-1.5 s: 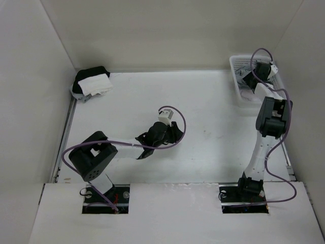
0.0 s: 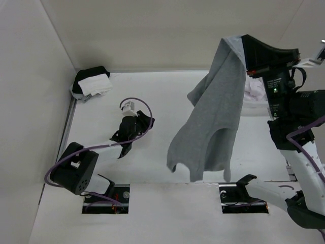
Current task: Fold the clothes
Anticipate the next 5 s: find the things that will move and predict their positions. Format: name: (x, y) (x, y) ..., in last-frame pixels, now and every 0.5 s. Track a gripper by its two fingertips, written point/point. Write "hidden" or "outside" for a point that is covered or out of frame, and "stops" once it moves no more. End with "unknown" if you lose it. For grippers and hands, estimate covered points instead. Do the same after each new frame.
gray tank top: (212, 117) (176, 140) (175, 140) (175, 140) (175, 140) (175, 140) (175, 141) (164, 126) (147, 103) (157, 108) (163, 115)
robot's left gripper: (149, 120)/(154, 119) (143, 120)/(148, 118) (154, 134)/(159, 134) (144, 153)/(152, 152) (147, 177)/(155, 178) (147, 181)/(152, 181) (153, 168)/(154, 168) (123, 95)/(125, 95) (75, 48)/(76, 48) (119, 38)/(121, 37) (122, 48)/(130, 45)
robot's right gripper: (244, 33)/(244, 33) (199, 92)/(204, 95) (180, 142)/(182, 142) (174, 173)/(180, 172) (173, 176)/(179, 175) (171, 175)/(174, 174) (173, 173)/(173, 173) (197, 111)/(197, 111) (204, 67)/(204, 67) (200, 34)/(200, 34) (192, 51)/(199, 52)

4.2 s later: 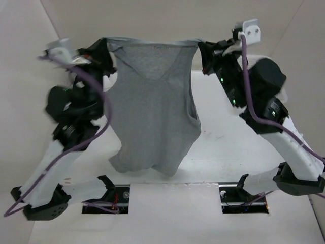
gray tank top: (153, 103) (159, 111) (163, 115) (163, 115) (163, 115) (163, 115) (165, 118) (168, 121) (169, 126) stops
robot's left gripper: (104, 38)/(106, 37) (125, 41)/(132, 39) (135, 109)/(137, 108) (119, 146)/(125, 141) (118, 153)/(123, 149) (122, 147)/(123, 146) (125, 138)/(126, 137) (119, 118)/(120, 117) (122, 125)/(123, 124) (125, 127)/(127, 126) (125, 125)/(126, 124)
robot's right gripper: (201, 40)/(201, 40) (189, 38)/(194, 39) (188, 108)/(188, 108) (195, 140)/(198, 140) (196, 143)/(200, 143) (196, 143)/(202, 145) (190, 133)/(190, 133) (192, 127)/(192, 127) (190, 118)/(194, 120) (191, 137)/(196, 139) (186, 148)/(186, 148)

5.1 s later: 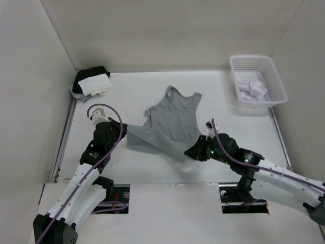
gray tank top: (169, 126) (168, 133) (170, 124) (172, 114) (172, 114) (172, 115) (171, 118) (172, 119) (174, 117) (172, 119) (171, 120)
robot's left gripper: (124, 125)/(126, 124) (122, 125)/(123, 124) (129, 130)/(130, 130) (132, 135)/(133, 134) (131, 134)/(133, 133) (130, 133)/(131, 133) (125, 134)/(127, 134) (124, 126)/(125, 125) (135, 126)/(136, 126) (121, 126)/(122, 125) (123, 128)/(124, 127)
robot's right gripper: (185, 152)/(185, 152) (189, 160)/(197, 161) (184, 108)/(189, 110) (199, 138)/(204, 140) (200, 139)/(200, 139) (185, 142)/(193, 142) (200, 153)/(204, 154) (200, 130)/(203, 132) (210, 117)/(210, 117) (176, 121)/(184, 122) (195, 148)/(200, 149)

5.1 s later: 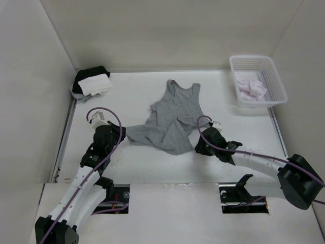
gray tank top: (171, 120) (171, 119) (173, 116) (171, 104) (166, 86) (161, 68) (160, 78) (160, 100) (160, 123) (157, 120) (159, 113)
robot's left gripper: (123, 128)/(124, 128) (125, 129)/(126, 128) (125, 127)/(126, 127) (79, 77)/(80, 76) (84, 30)/(85, 29) (104, 28)/(106, 27) (89, 23)/(90, 21) (112, 131)/(113, 130) (119, 128)/(120, 127) (115, 82)/(117, 79) (121, 112)/(124, 109)
robot's right gripper: (195, 148)/(200, 149) (191, 147)/(193, 148) (193, 142)/(193, 142) (270, 80)/(270, 80) (236, 39)/(236, 39) (213, 23)/(213, 23) (243, 41)/(243, 41) (206, 152)/(206, 152) (201, 149)/(201, 149) (199, 80)/(199, 80) (195, 114)/(195, 114)

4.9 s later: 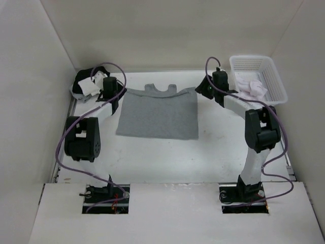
gray tank top: (159, 113) (159, 113) (159, 113) (159, 113) (159, 113) (161, 127) (164, 138) (166, 126) stops
robot's left gripper: (119, 92)/(124, 87) (114, 135)/(117, 130) (118, 133)/(119, 132) (118, 133)/(118, 132) (118, 128)/(119, 127) (95, 95)/(96, 94) (120, 104)/(120, 103) (128, 86)/(128, 86) (118, 112)/(119, 111) (118, 132)/(119, 131) (120, 129)/(122, 126)
robot's right gripper: (196, 90)/(201, 93) (193, 130)/(193, 130) (195, 135)/(199, 137) (196, 136)/(199, 138) (198, 133)/(198, 133) (239, 110)/(239, 110) (212, 105)/(212, 105) (203, 86)/(203, 86) (209, 115)/(209, 115) (208, 137)/(208, 137) (201, 131)/(204, 134)

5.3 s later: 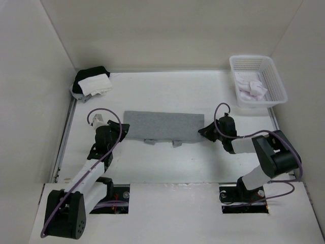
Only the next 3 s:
gray tank top: (164, 127) (186, 128) stops
robot's left gripper: (126, 127)/(128, 124) (155, 128)/(158, 127) (147, 122)/(150, 120) (148, 126)/(151, 123) (148, 131)/(154, 129) (149, 130)/(155, 128) unknown
robot's right gripper: (199, 131)/(199, 131) (219, 113)/(219, 113) (173, 120)/(178, 120) (198, 122)/(198, 122) (226, 132)/(232, 137) (226, 131)/(231, 136) unknown

